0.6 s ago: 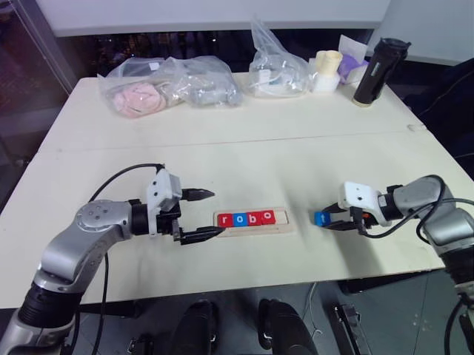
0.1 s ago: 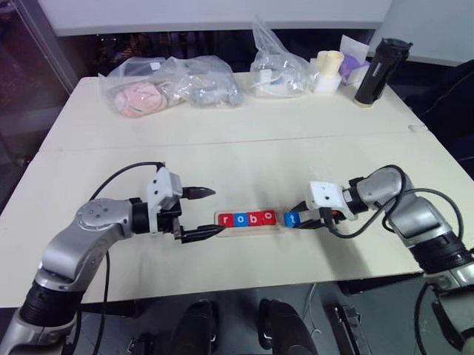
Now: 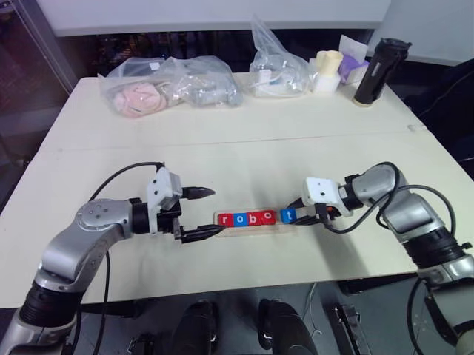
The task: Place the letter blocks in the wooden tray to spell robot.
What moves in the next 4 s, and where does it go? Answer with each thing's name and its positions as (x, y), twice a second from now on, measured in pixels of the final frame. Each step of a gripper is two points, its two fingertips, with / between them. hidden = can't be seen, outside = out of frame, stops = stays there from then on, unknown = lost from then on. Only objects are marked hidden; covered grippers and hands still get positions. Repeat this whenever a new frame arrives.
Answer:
left gripper: (216, 192)/(226, 227) (216, 193)/(226, 227) (216, 193)/(227, 228) (215, 193)/(227, 228) (214, 194)/(227, 228) (215, 193)/(227, 227) (216, 192)/(228, 227) (210, 194)/(223, 227) (202, 196)/(216, 228)
right gripper: (286, 209)/(290, 223) (283, 209)/(286, 224) (280, 210)/(283, 224) (277, 208)/(281, 227) (274, 203)/(280, 231) (277, 195)/(282, 226) (279, 191)/(283, 223) (290, 198)/(293, 231) (310, 207)/(310, 244)

